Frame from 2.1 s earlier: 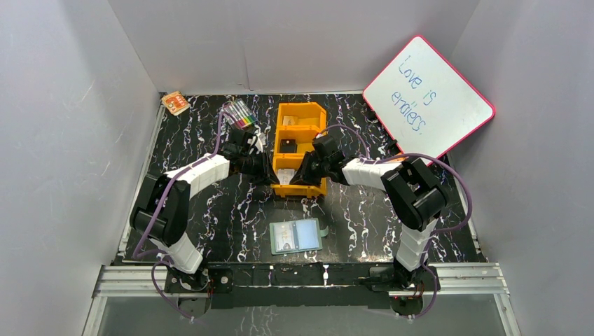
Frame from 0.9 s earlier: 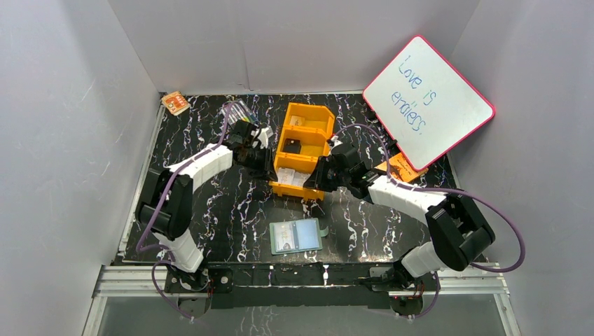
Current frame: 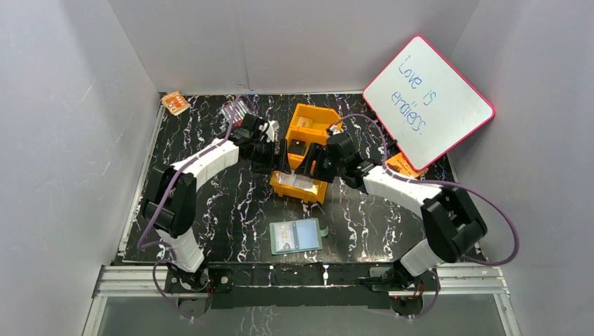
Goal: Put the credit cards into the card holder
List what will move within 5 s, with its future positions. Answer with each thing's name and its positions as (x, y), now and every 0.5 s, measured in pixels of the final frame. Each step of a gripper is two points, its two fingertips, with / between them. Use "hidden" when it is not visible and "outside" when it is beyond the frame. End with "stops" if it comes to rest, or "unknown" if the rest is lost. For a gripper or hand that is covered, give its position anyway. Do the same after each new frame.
silver credit card with black stripe: (297, 182) (296, 181) (293, 177) (291, 176) (291, 176) (295, 174) (298, 172) (305, 169) (310, 165) (303, 166) (302, 168)
robot's left gripper: (271, 173)/(290, 172) (260, 175)/(281, 170) (270, 182)/(280, 179) (272, 181)/(278, 179) (272, 182)/(277, 180) (272, 182)/(277, 181) (268, 180)/(277, 178) (259, 173)/(275, 167) (270, 160)/(282, 153) (283, 159)/(285, 154) (286, 159)/(287, 155)
robot's right gripper: (296, 171)/(310, 176) (291, 177)/(306, 184) (281, 177)/(296, 185) (288, 183)/(290, 184) (292, 183)/(292, 183) (297, 179)/(297, 179) (304, 176)/(304, 176) (314, 173)/(314, 173) stops

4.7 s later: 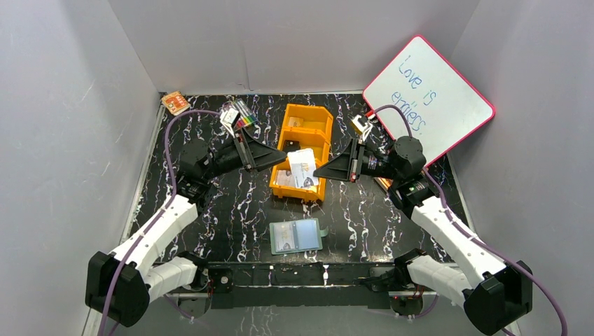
robot's left gripper: (285, 158)/(286, 154) (287, 160)/(288, 155) (282, 160)/(286, 154) (276, 159)/(284, 152) (286, 159)/(291, 156) (287, 163)/(291, 160) (287, 164)/(290, 161) (288, 164)/(290, 161) (291, 166)/(293, 163) (298, 165)/(298, 165) (298, 166)/(298, 166)

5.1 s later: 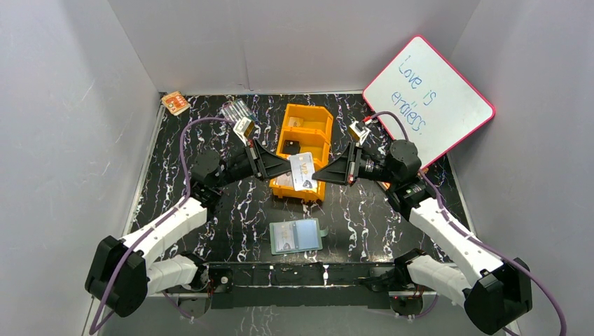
silver credit card with black stripe: (303, 172) (303, 174) (295, 221) (264, 260) (229, 273) stops
robot's left gripper: (298, 165)/(298, 165) (299, 167)/(299, 167) (299, 167)/(299, 167) (299, 169)/(299, 169) (299, 171)/(299, 171) (296, 172)/(296, 171) (292, 171)/(293, 169) (282, 178)/(288, 173) (287, 178)/(290, 173) stops

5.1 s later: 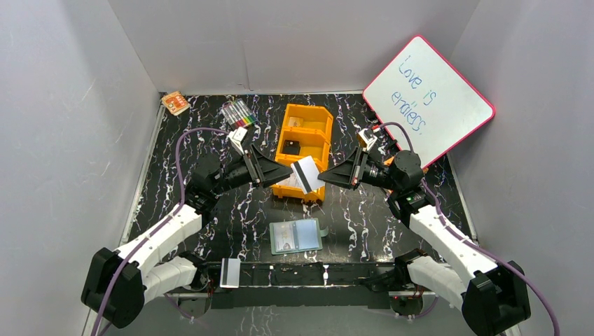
silver credit card with black stripe: (307, 174) (307, 174) (306, 174) (305, 174) (304, 173) (307, 170) (317, 145) (301, 144) hidden hidden (297, 181)
silver printed credit card: hidden hidden hidden hidden hidden (294, 169) (278, 170) (252, 181) (242, 190) (240, 193) (247, 194)
robot's left gripper: (289, 174)/(292, 169) (290, 174)/(292, 169) (290, 174)/(293, 169) (293, 170)/(296, 165) (295, 164)/(295, 163) (291, 163)/(291, 162) (282, 159)/(283, 158) (257, 164)/(257, 163) (234, 178)/(235, 177) (228, 185)/(229, 184) (227, 187)/(228, 187)
robot's right gripper: (319, 175)/(319, 175) (319, 175)/(319, 175) (318, 175)/(318, 175) (317, 175)/(317, 175) (315, 175)/(315, 175) (314, 172)/(314, 172) (319, 169)/(319, 169) (323, 142)/(323, 142) (305, 176)/(305, 176) (300, 175)/(300, 175) (282, 182)/(291, 177)

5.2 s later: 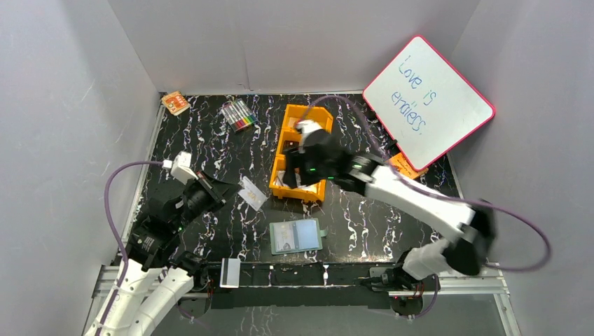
silver printed credit card: (251, 193) (270, 198) (285, 201) (298, 195) (323, 228) (324, 240) (324, 242) (324, 244) (321, 244) (315, 243) (311, 241)
robot's left gripper: (240, 185)/(241, 185) (274, 184)/(274, 185) (276, 186)/(276, 187) (275, 186)/(278, 187) (282, 223)/(299, 220) (288, 224)/(307, 222) (290, 225)/(307, 223) (288, 227)/(307, 225) (287, 229)/(306, 227) (282, 227)/(304, 224) (280, 225)/(301, 221)
robot's right gripper: (284, 179)/(300, 174) (295, 212)/(302, 205) (292, 204)/(294, 201) (297, 199)/(297, 199) (328, 232)/(328, 232) (328, 244)/(328, 244) (328, 245)/(328, 245) (328, 247)/(328, 247) (323, 246)/(323, 246) (318, 245)/(318, 245) (312, 242)/(312, 242)

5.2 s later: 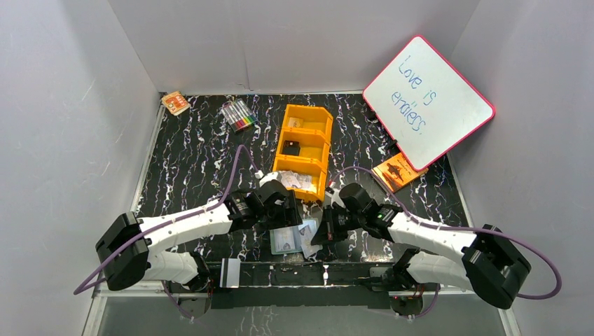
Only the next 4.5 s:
robot's left gripper: (280, 225)/(301, 221) (286, 225)/(293, 224) (285, 227)/(287, 227) (270, 234)/(274, 233) (264, 236)/(269, 235) (263, 238)/(267, 237) (264, 238)/(269, 237) (267, 238)/(271, 238) stops
robot's right gripper: (312, 242)/(312, 242) (310, 242)/(310, 242) (309, 242)/(309, 242) (307, 241)/(307, 241) (305, 238)/(305, 238) (304, 235)/(304, 235) stops

